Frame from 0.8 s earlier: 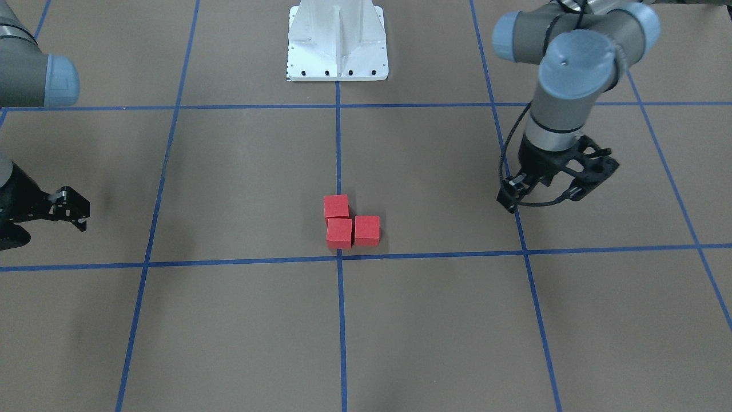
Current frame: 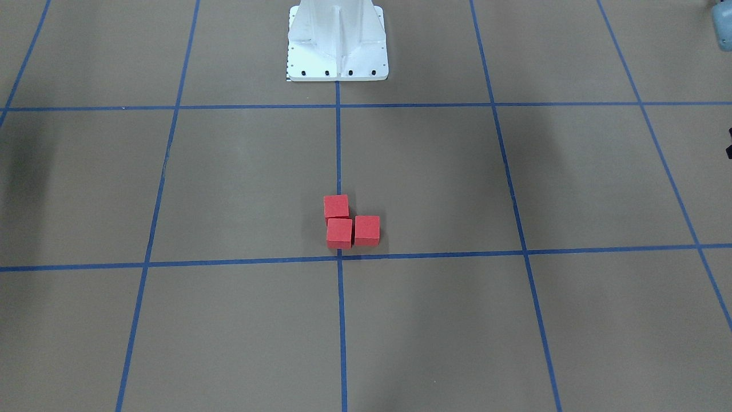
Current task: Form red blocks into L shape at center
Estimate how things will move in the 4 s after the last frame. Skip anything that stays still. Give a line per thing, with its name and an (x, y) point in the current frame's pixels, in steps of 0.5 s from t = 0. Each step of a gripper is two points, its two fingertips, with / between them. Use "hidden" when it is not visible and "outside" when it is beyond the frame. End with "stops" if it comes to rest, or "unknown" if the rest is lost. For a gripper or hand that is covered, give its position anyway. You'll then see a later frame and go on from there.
robot's left gripper: outside/(729, 156) outside outside outside stops

